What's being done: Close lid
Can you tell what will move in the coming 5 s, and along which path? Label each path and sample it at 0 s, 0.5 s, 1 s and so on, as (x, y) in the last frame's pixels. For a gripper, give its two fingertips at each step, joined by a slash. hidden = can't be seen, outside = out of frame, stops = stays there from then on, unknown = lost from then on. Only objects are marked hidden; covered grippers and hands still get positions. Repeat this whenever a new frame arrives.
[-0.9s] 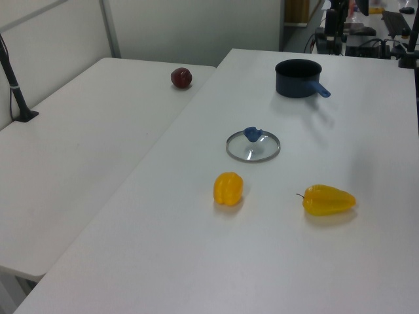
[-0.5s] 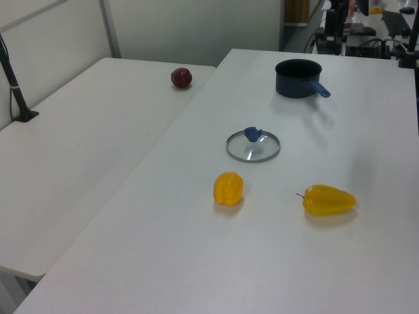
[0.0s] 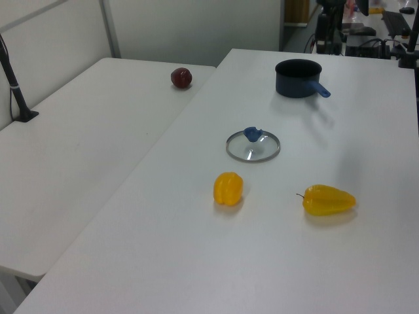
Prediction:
glass lid with blue knob: (253, 145) (253, 145) (253, 145) (253, 145) (252, 145) (251, 145) (251, 141) (251, 126) (264, 75) (283, 52) (292, 53)
gripper: (328, 40)/(320, 52) (294, 67)/(284, 80) (275, 102)/(264, 114) (265, 123)/(254, 136) (258, 128)/(247, 139) (256, 130)/(247, 140) (255, 131)/(247, 140) (255, 113)/(246, 121) (268, 55)/(257, 61) (291, 38)/(279, 44) (299, 43)/(287, 47)

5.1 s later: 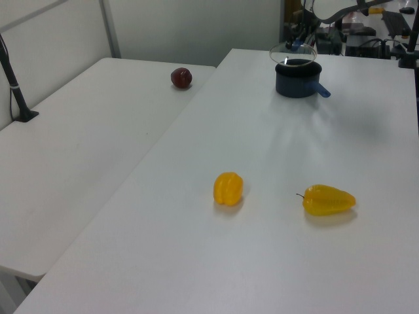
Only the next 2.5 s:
glass lid with blue knob: (293, 54) (298, 58) (298, 65) stops
gripper: (300, 43)/(288, 47) (305, 48)/(293, 51) (306, 55)/(294, 58) (306, 57)/(294, 60) (309, 55)/(291, 60) (311, 35)/(293, 43)

